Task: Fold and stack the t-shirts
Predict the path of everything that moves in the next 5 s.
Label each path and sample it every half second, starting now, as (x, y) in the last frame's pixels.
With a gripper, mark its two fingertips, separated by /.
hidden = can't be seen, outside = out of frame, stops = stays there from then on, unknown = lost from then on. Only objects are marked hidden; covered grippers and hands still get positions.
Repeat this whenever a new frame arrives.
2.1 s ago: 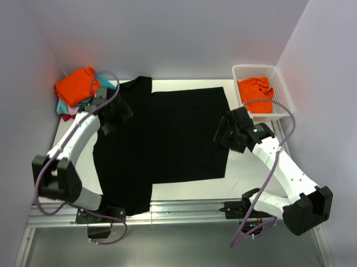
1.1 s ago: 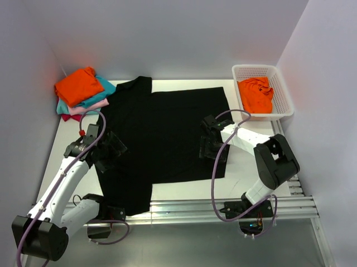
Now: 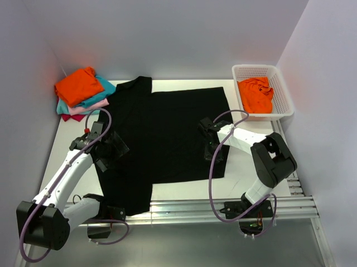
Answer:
robot's left gripper: (114, 167)/(129, 154) (115, 163)/(131, 151) (113, 165)/(130, 154) (113, 183)/(128, 176) (118, 204)/(135, 198) (121, 211)/(139, 203) (124, 208)/(127, 206) (130, 184)/(130, 184) (134, 184)/(134, 184) (132, 186)/(132, 186) (128, 184)/(128, 184)
robot's right gripper: (209, 165)/(212, 166) (212, 163)/(212, 163) (218, 161)/(218, 161) (232, 165)/(232, 165) (232, 163)/(232, 163) (231, 162)/(231, 162) (231, 160)/(231, 160) (232, 154)/(232, 154) (213, 149)/(221, 152) (208, 162)/(214, 164) (207, 164)/(212, 165)

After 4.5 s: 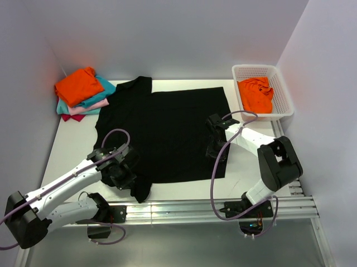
black t-shirt: (159, 136) (159, 136) (159, 136) (160, 135) (160, 135) (161, 134) (163, 132) (163, 127) (162, 121) stops
robot's left gripper: (132, 186)/(132, 186) (128, 184)/(128, 184) (123, 183)/(123, 183) (123, 182)/(123, 182) (121, 181)/(121, 181) (122, 175)/(122, 175) (121, 174)/(121, 174) (124, 156)/(124, 156) (125, 134)/(125, 134) (115, 116)/(125, 108) (122, 130)/(124, 128)
robot's right gripper: (208, 162)/(214, 164) (208, 164)/(211, 165) (212, 164)/(213, 164) (214, 163)/(215, 163) (226, 168)/(226, 168) (237, 174)/(237, 174) (243, 173)/(243, 173) (246, 151)/(246, 151) (243, 131)/(243, 131) (225, 102)/(237, 113) (232, 112)/(245, 123)

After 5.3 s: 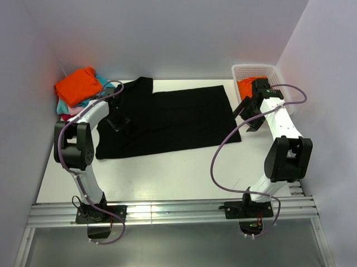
robot's left gripper: (127, 132)/(127, 132) (122, 130)/(124, 129) (122, 129)/(125, 128) (126, 128)/(128, 127) (129, 123)/(129, 123) (130, 109)/(137, 103) (118, 111)/(125, 105) (121, 127)/(129, 120) (123, 126)/(129, 119) (123, 118)/(126, 116) (121, 115)/(122, 114)
robot's right gripper: (234, 120)/(247, 130) (240, 123)/(253, 134) (240, 125)/(253, 135) (239, 127)/(251, 137) (239, 128)/(251, 138) (238, 131)/(250, 140) (235, 130)/(247, 140) stops

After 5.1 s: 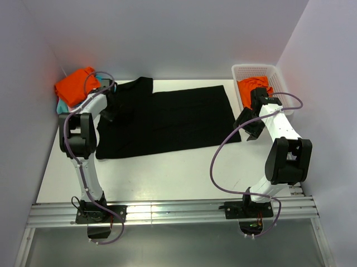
robot's left gripper: (114, 120)/(120, 111) (101, 120)/(108, 107) (116, 87)/(124, 75) (125, 89)/(130, 76) (132, 82)/(132, 82) (130, 82)/(130, 82) (126, 69)/(126, 69) (125, 74)/(125, 74) (127, 86)/(127, 86) (125, 89)/(125, 89) (124, 89)/(124, 89)
robot's right gripper: (234, 132)/(247, 140) (233, 135)/(246, 143) (226, 138)/(238, 146) (229, 146)/(241, 154) (221, 142)/(234, 150) (217, 140)/(230, 147) (211, 137)/(225, 143) (208, 80)/(220, 90) (212, 83)/(223, 94) (206, 79)/(215, 89) (205, 84)/(213, 94)

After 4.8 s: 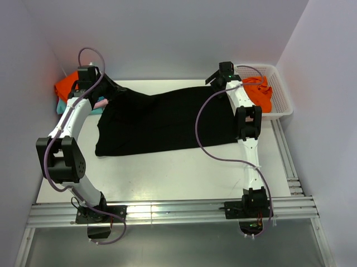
black t-shirt: (163, 120) (163, 121) (164, 122) (164, 123) (165, 123) (165, 124) (165, 125) (167, 130) stops
robot's left gripper: (125, 89)/(125, 89) (124, 90)/(124, 90) (123, 98)/(123, 98) (122, 100)/(122, 100) (122, 103)/(122, 103) (121, 102)/(121, 102) (118, 101)/(118, 101) (116, 128)/(117, 126) (106, 140)/(116, 126) (112, 137)/(112, 137) (119, 128)/(119, 128)
robot's right gripper: (205, 84)/(213, 94) (206, 84)/(214, 94) (206, 83)/(214, 93) (210, 88)/(212, 91) (212, 91)/(212, 91) (215, 95)/(215, 95) (220, 93)/(220, 93) (224, 123)/(224, 123) (221, 117)/(233, 125) (226, 111)/(226, 111) (218, 136)/(218, 136)

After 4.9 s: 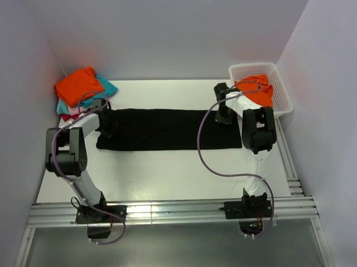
black t-shirt: (168, 130) (169, 135) (175, 144) (174, 144) (174, 144) (174, 144) (171, 137) (169, 134) stops
robot's left gripper: (116, 133)/(116, 133) (132, 108)/(132, 108) (175, 89)/(180, 82) (131, 51)/(140, 40) (148, 132)/(157, 126) (158, 112)/(166, 107) (156, 102)/(165, 97) (146, 76)/(159, 67) (127, 139)/(142, 131) (137, 187)/(153, 180) (150, 199)/(164, 191)
robot's right gripper: (222, 128)/(222, 128) (205, 164)/(205, 164) (159, 175)/(159, 175) (163, 160)/(180, 154) (199, 147)/(199, 147) (212, 150)/(212, 150) (215, 141)/(215, 141) (206, 138)/(227, 139) (205, 146)/(222, 148) (203, 154)/(220, 156) (204, 159)/(221, 161)

